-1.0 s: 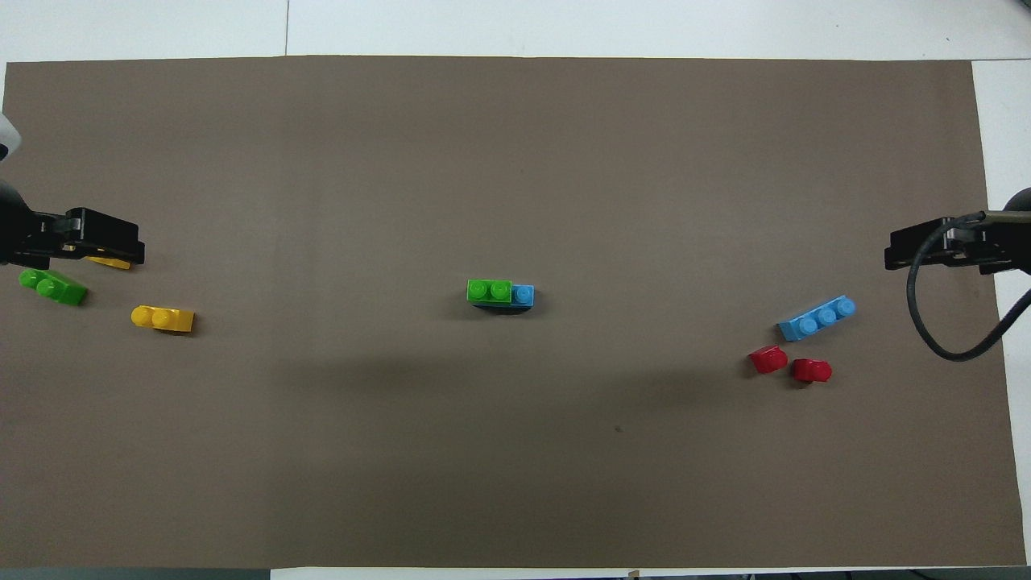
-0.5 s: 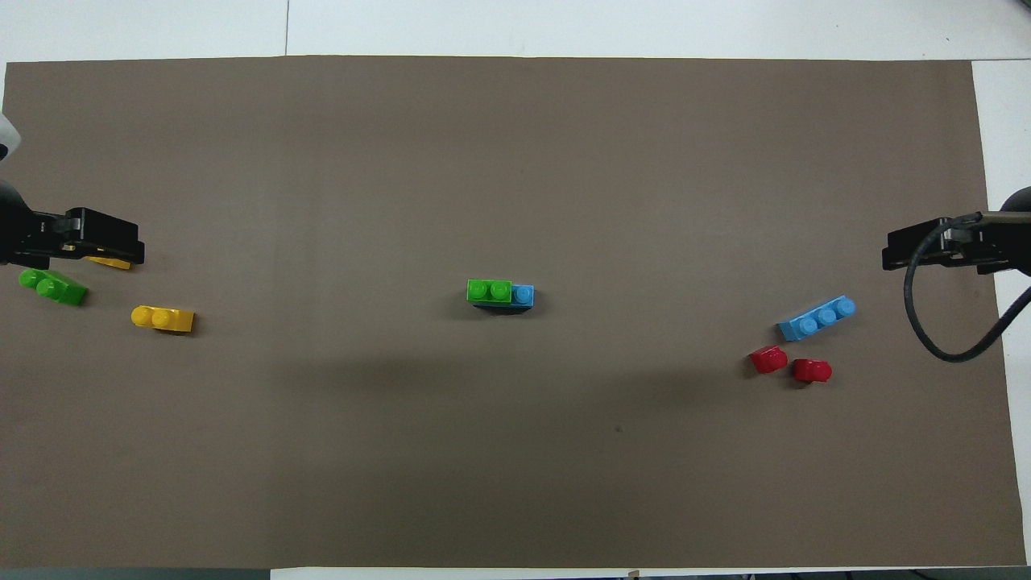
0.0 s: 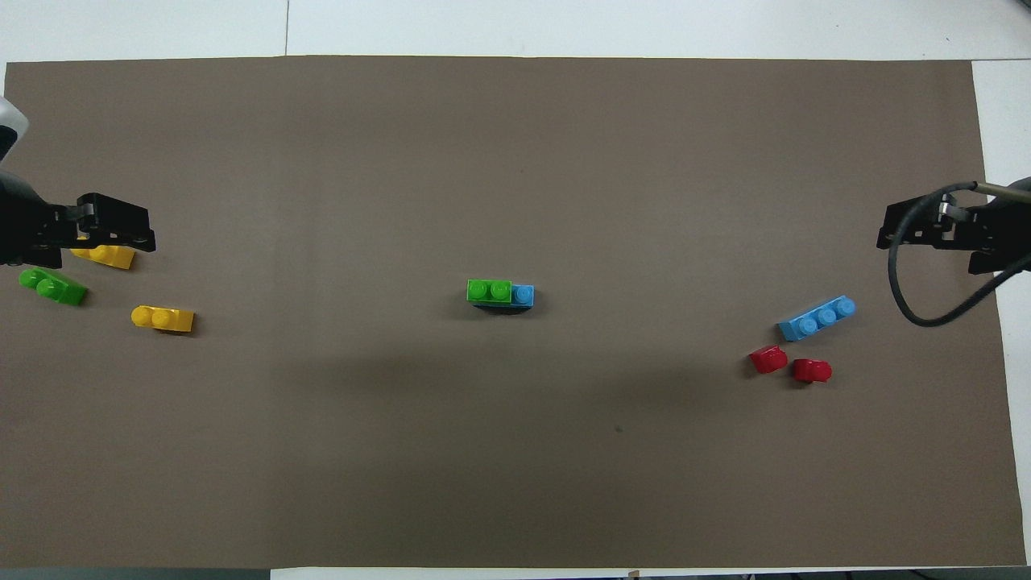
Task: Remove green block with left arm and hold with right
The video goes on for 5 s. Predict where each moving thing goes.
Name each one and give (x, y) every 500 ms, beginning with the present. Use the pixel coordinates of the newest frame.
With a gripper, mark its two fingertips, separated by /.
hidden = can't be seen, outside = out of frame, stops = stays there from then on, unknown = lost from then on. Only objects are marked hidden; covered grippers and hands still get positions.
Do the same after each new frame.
robot's left gripper: (143, 240)/(54, 256) (249, 234)/(181, 284) (333, 246)/(295, 314) (407, 245)/(399, 315) (431, 248)/(437, 313) (460, 260)/(469, 321) (473, 258)/(483, 317) (475, 255)/(485, 313) (473, 260)/(481, 312) (478, 280)/(481, 303) (474, 275)/(477, 298)
robot's right gripper: (974, 261)/(886, 240) (798, 278)/(750, 216) (661, 298)/(649, 230) (591, 312)/(588, 250) (551, 324)/(551, 267) (536, 326)/(537, 270) (529, 324)/(531, 273) (523, 310)/(523, 289) (523, 310)/(523, 289) (526, 304)/(527, 283) (524, 300)/(524, 279)

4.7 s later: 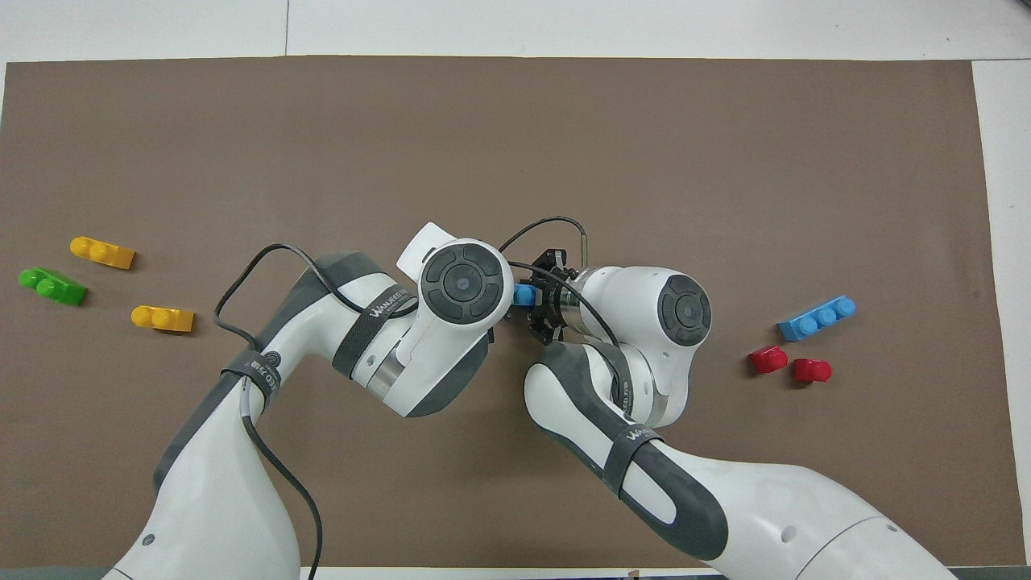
green block: hidden (466, 272) (403, 261) (333, 248) (205, 239) (174, 234) (201, 227) (214, 227) stops
long blue block: (504, 296) (506, 292) (628, 273) (757, 253) (749, 261) stops
robot's left gripper: (478, 280)/(481, 302) (458, 264)/(462, 287) (419, 256)/(422, 281) (325, 234)/(324, 259) (198, 223)/(192, 247) (171, 217)/(164, 239) (197, 212)/(190, 233) (208, 212)/(202, 232) (208, 201)/(198, 233) (188, 172)/(158, 224) (150, 197)/(85, 233)
robot's right gripper: (526, 304)/(526, 283) (524, 303)/(524, 281) (625, 258)/(624, 236) (770, 262)/(767, 240) (764, 269)/(761, 249) (789, 277)/(775, 222) (890, 268)/(839, 217) (982, 263)/(895, 237) (989, 255)/(897, 245) (996, 249)/(904, 241) (997, 256)/(906, 247)

